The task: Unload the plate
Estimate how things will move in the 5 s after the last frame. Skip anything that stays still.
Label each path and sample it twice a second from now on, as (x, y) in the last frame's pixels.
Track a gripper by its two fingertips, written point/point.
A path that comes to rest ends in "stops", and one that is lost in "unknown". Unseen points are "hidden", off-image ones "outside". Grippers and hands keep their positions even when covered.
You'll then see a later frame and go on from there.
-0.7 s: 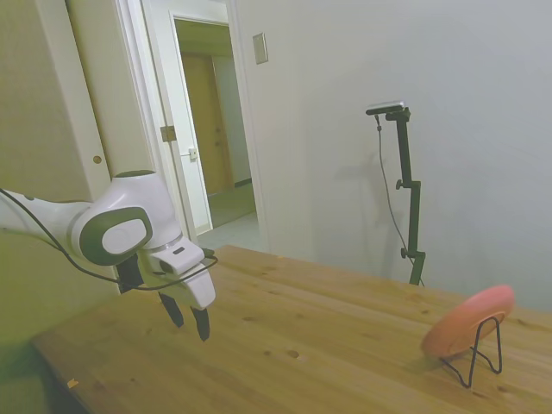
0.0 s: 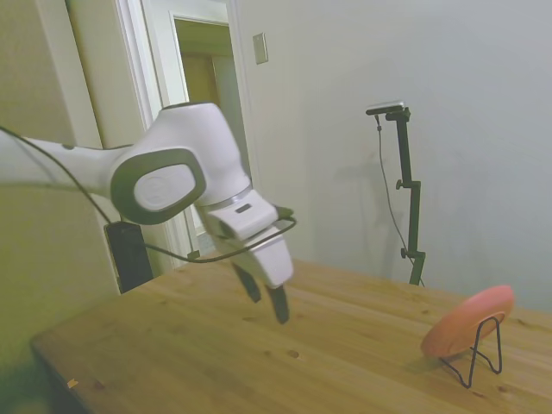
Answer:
orange plate: (467, 322) (467, 322) (467, 322) (467, 322) (467, 322) (466, 322) (465, 321) (463, 321) (452, 299) (393, 249) (325, 288)
gripper: (287, 319)/(262, 299) (393, 296)/(359, 279) (454, 278)/(418, 264) (486, 294)/(450, 282) (503, 307)/(465, 298) (504, 312)/(468, 305) (497, 312)/(473, 306) (487, 308)/(483, 308) (486, 293)/(486, 293) (417, 224)/(417, 224) (345, 298)/(345, 298)

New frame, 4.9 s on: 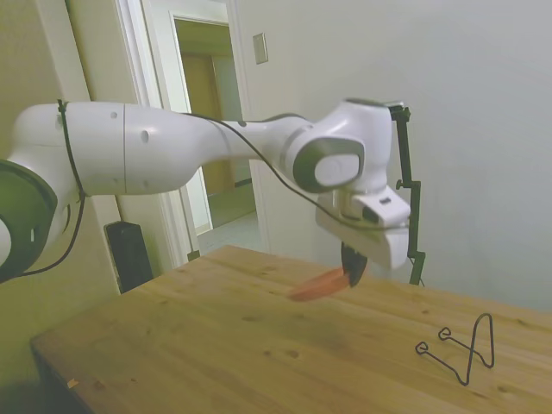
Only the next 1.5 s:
orange plate: (326, 284) (322, 306) (318, 329) (314, 352)
gripper: (356, 277)/(356, 277) (343, 349)/(343, 349) (347, 366)/(347, 366) (352, 369)/(346, 364)

